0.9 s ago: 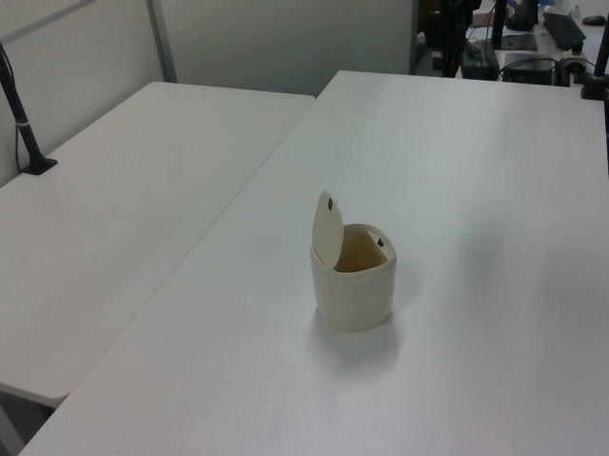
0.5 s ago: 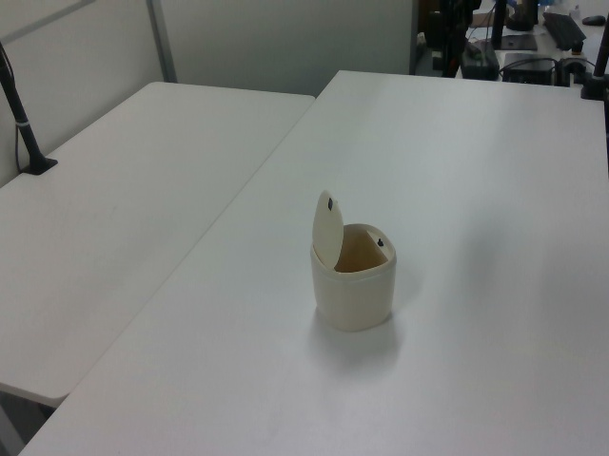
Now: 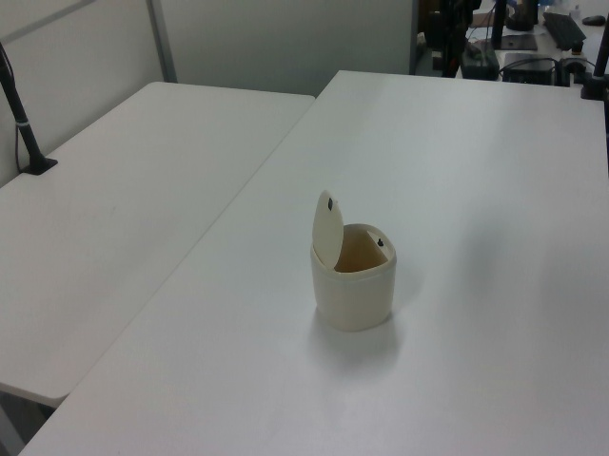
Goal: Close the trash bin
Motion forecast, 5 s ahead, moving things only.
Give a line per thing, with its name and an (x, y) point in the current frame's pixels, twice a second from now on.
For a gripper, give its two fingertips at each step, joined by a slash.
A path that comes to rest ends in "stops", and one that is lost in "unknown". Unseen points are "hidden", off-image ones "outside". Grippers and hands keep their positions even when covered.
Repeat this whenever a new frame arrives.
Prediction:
cream trash bin lid: (328, 230) (328, 230) (328, 230) (328, 230) (328, 230) (328, 230) (328, 230) (328, 230) (334, 232) (345, 238) (351, 243)
gripper: (459, 54)/(441, 70) (459, 54)/(441, 70) (459, 59)/(441, 75) (452, 73)/(448, 78) (441, 93)/(440, 94) (391, 119)/(394, 123) (344, 145)/(346, 149) (315, 190)/(317, 193) (317, 199)/(317, 199) (368, 207)/(369, 207) (377, 229)/(377, 229)

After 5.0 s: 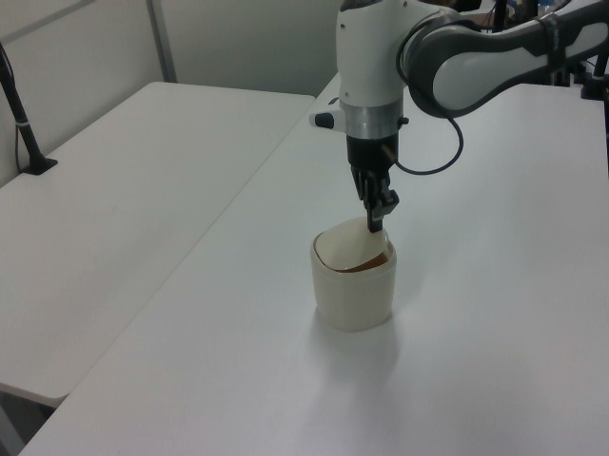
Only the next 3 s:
gripper: (376, 230)/(376, 230) (361, 244)/(361, 244) (361, 246)/(361, 246) (366, 207)/(367, 208) (431, 123)/(431, 131) (465, 69)/(452, 84) (462, 54)/(445, 68)

